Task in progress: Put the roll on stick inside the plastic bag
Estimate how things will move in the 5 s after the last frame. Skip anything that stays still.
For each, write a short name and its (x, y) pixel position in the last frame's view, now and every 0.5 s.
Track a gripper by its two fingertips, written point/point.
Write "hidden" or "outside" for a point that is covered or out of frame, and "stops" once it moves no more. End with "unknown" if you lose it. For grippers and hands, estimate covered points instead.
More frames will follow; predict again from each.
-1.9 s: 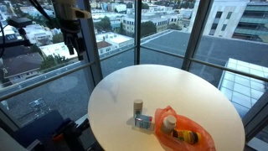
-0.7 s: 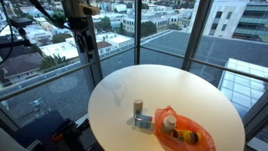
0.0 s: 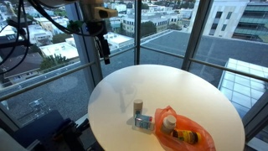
white roll-on deodorant stick: (138, 109) (138, 109) (138, 109) (138, 109) (138, 109) (138, 109) (139, 108) (141, 105) (143, 103) (156, 91) (167, 97)
gripper: (107, 64)/(103, 58) (108, 64)/(104, 59) (113, 74)/(109, 67) (125, 89)/(123, 78) (133, 95)/(131, 83) (136, 101)/(135, 90) (137, 108)/(136, 96) (137, 109)/(137, 102) (143, 101)/(143, 97) (156, 89)/(155, 85) (172, 90)/(171, 85)

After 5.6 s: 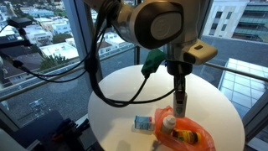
white roll-on deodorant stick: (180, 105) (181, 115) (184, 117) (187, 118) (184, 117) (179, 115) (174, 117) (170, 120) stops
orange plastic bag: (183, 133) (183, 133) (183, 133) (183, 133) (183, 133) (183, 133) (180, 133) (176, 133) stops
clear box with blue label: (143, 124) (143, 124) (143, 124) (143, 124) (143, 124) (143, 124) (140, 124) (137, 124) stops
white pill bottle: (168, 125) (168, 125) (168, 125) (168, 125) (168, 124) (166, 124) (162, 125) (160, 126) stops
brown bottle with yellow label: (187, 136) (187, 136) (187, 136) (187, 136) (187, 136) (186, 135) (183, 135) (179, 134) stops
gripper: (180, 104)/(179, 97) (181, 114)/(181, 107) (184, 116)/(184, 109) (187, 116)/(187, 109) (185, 116)/(185, 110) (179, 115)/(179, 109) (174, 115)/(174, 109) (169, 118)/(170, 113) (168, 119)/(169, 113) (167, 112)/(166, 99) (155, 111)/(153, 98)

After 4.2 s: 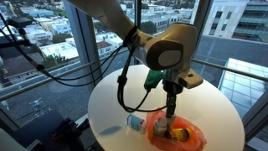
gripper: (168, 118)/(169, 108) (163, 110)/(162, 97) (152, 113)/(149, 100) (155, 116)/(150, 103) (158, 116)/(152, 104) (157, 114)/(154, 109) (159, 109)/(159, 108) (163, 103)/(162, 102) (164, 104)/(161, 99) (153, 105)/(147, 94) (137, 94)/(131, 85)

